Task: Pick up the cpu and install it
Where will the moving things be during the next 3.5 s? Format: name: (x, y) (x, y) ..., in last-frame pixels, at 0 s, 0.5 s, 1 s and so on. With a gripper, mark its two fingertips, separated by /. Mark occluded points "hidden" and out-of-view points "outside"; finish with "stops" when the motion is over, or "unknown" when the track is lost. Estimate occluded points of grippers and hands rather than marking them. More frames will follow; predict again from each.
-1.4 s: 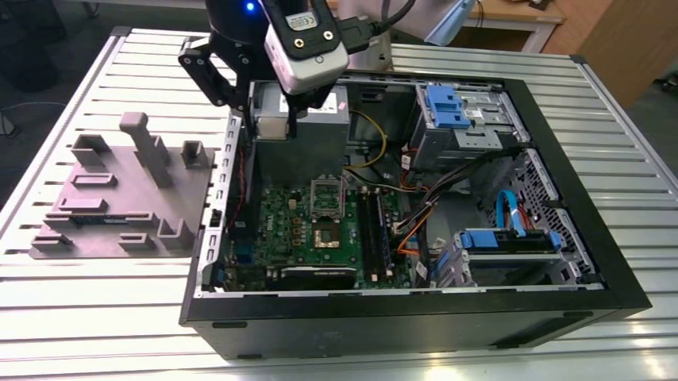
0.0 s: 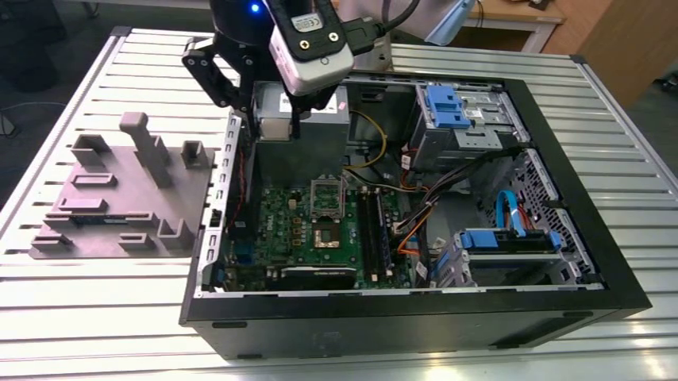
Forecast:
gripper: (296, 136)/(261, 136) (297, 136)/(262, 136) (297, 136)/(262, 136) (297, 136)/(262, 136) (298, 136)/(262, 136) (302, 136)/(267, 136) (303, 136)/(268, 136) (310, 136)/(275, 136)

